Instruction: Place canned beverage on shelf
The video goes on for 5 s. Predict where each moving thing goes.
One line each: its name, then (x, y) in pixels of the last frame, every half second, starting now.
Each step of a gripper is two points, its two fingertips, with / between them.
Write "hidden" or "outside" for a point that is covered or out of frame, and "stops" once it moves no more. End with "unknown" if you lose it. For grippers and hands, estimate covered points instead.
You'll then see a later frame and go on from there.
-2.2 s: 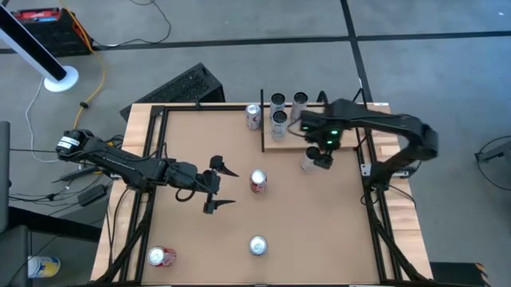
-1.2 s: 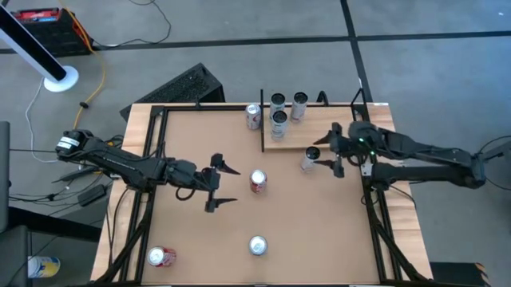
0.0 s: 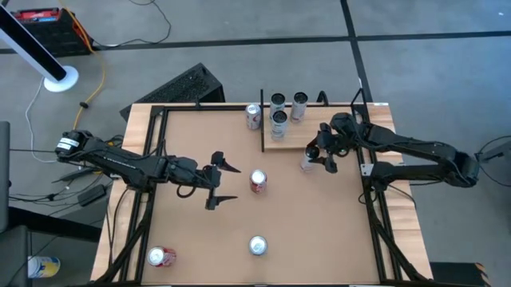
slim silver can with black lid: (309, 159) (305, 149) (299, 135) (299, 127) stops
robot's right gripper: (308, 161)/(307, 146) (304, 149)/(306, 136) (295, 132)/(297, 119) (297, 126)/(300, 115) (297, 127)/(299, 113) (298, 127)/(302, 110) (305, 126)/(309, 108) (299, 179)/(291, 159) (271, 191)/(270, 171) (255, 186)/(257, 167) (253, 187)/(256, 168)

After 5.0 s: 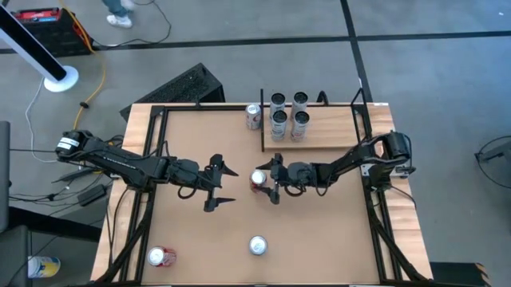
red soda can: (258, 182) (267, 178) (310, 161) (322, 136) (323, 126) (324, 127) (324, 127) (323, 127) (321, 124) (320, 123) (321, 119)
robot's right gripper: (253, 187)/(256, 168) (263, 185)/(264, 168) (305, 165)/(309, 149) (319, 128)/(329, 119) (317, 123)/(328, 114) (318, 119)/(329, 109) (320, 142)/(325, 132) (327, 135)/(327, 134) (328, 128)/(328, 128) (320, 133)/(321, 133) (321, 125)/(322, 125)

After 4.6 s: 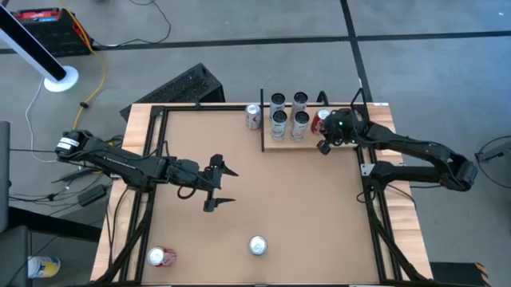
red soda can: (320, 123) (321, 118) (322, 114) (322, 113) stops
robot's left gripper: (239, 176)/(236, 199) (239, 176)/(236, 199) (239, 176)/(236, 199) (239, 176)/(236, 199) (239, 176)/(236, 199) (239, 176)/(236, 199) (239, 176)/(236, 199) (239, 176)/(236, 199) (236, 185)/(233, 208) (201, 225)/(207, 248) (165, 242)/(183, 258)
robot's right gripper: (320, 131)/(320, 131) (322, 124)/(322, 124) (322, 124)/(322, 123) (326, 120)/(326, 120) (327, 118)/(327, 117) (324, 117)/(325, 116) (327, 119)/(327, 119) (327, 118)/(327, 118) (316, 139)/(316, 138) (305, 160)/(305, 160) (301, 178)/(301, 177)

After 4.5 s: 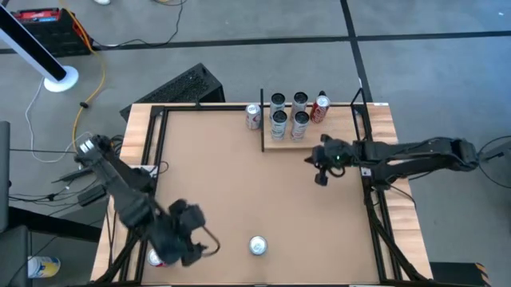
red soda can: (161, 257) hidden hidden hidden hidden hidden hidden (252, 172) (263, 172) (271, 172) (263, 174)
robot's left gripper: (201, 225)/(207, 248) (165, 242)/(183, 258) (153, 250)/(174, 262) (151, 251)/(171, 263) (151, 255)/(169, 268) (158, 252)/(170, 262) (187, 213)/(196, 226) (230, 171)/(235, 184) (257, 160)/(260, 173) (263, 160)/(265, 174) (265, 162)/(267, 177)
robot's right gripper: (305, 160)/(305, 160) (301, 178)/(301, 177) (298, 171)/(298, 170) (298, 173)/(298, 173) (298, 173)/(298, 173) (298, 173)/(298, 173) (301, 179)/(301, 178) (309, 198)/(309, 198) (312, 203)/(312, 203) stops

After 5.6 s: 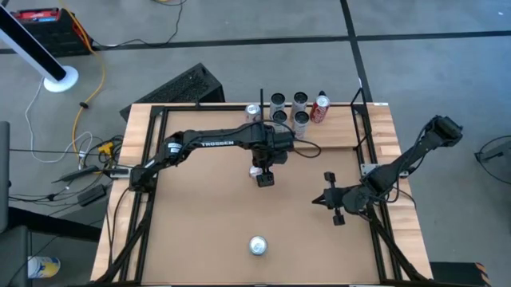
red soda can: (259, 173) (259, 172) (259, 171) (259, 171) (259, 171) (259, 171) (259, 171) (259, 171) (259, 171) (261, 171) (277, 169)
robot's left gripper: (264, 165)/(266, 180) (274, 148)/(277, 165) (251, 126)/(255, 144) (227, 134)/(234, 150) (219, 136)/(226, 153) (224, 138)/(228, 155) (226, 143)/(229, 160) stops
robot's right gripper: (312, 203)/(312, 202) (312, 202)/(312, 202) (305, 197)/(305, 196) (290, 188)/(290, 187) (272, 160)/(273, 152) (260, 176)/(260, 159) (257, 171)/(260, 153) (256, 174)/(259, 156) (256, 174)/(259, 157) (256, 173)/(258, 159) (271, 171)/(272, 157)

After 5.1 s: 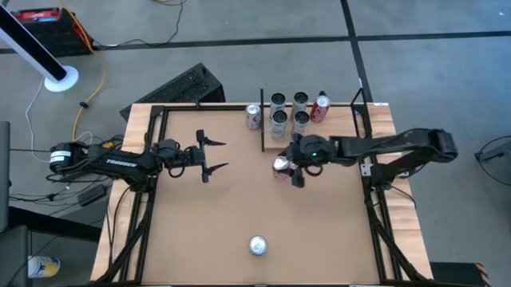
red soda can: (281, 168) (308, 155) (319, 139) (319, 135) (319, 130) stops
robot's right gripper: (277, 170)/(278, 156) (308, 155)/(310, 141) (316, 133)/(320, 120) (319, 125)/(322, 114) stops

